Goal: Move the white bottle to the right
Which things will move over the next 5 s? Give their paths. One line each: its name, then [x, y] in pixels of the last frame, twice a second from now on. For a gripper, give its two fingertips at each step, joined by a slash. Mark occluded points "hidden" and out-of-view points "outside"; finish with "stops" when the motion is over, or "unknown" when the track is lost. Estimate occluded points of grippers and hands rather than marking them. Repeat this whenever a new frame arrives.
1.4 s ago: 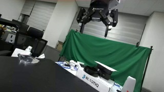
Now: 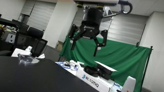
black Robotiq gripper: [72, 50]/[94, 56] [65, 63]/[87, 71] [58, 74]/[80, 83] [53, 83]/[75, 89] [49, 89]/[72, 91] [46, 91]/[69, 91] [49, 91]/[67, 91] [56, 91]/[67, 91] [63, 91]/[75, 91] [82, 91]/[95, 91] [100, 91]/[119, 91]

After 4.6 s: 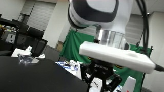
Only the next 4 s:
black Robotiq gripper: [86, 91]/[99, 91] [104, 91]/[124, 91] [105, 91]/[125, 91] [113, 91]/[134, 91] outside outside outside outside outside

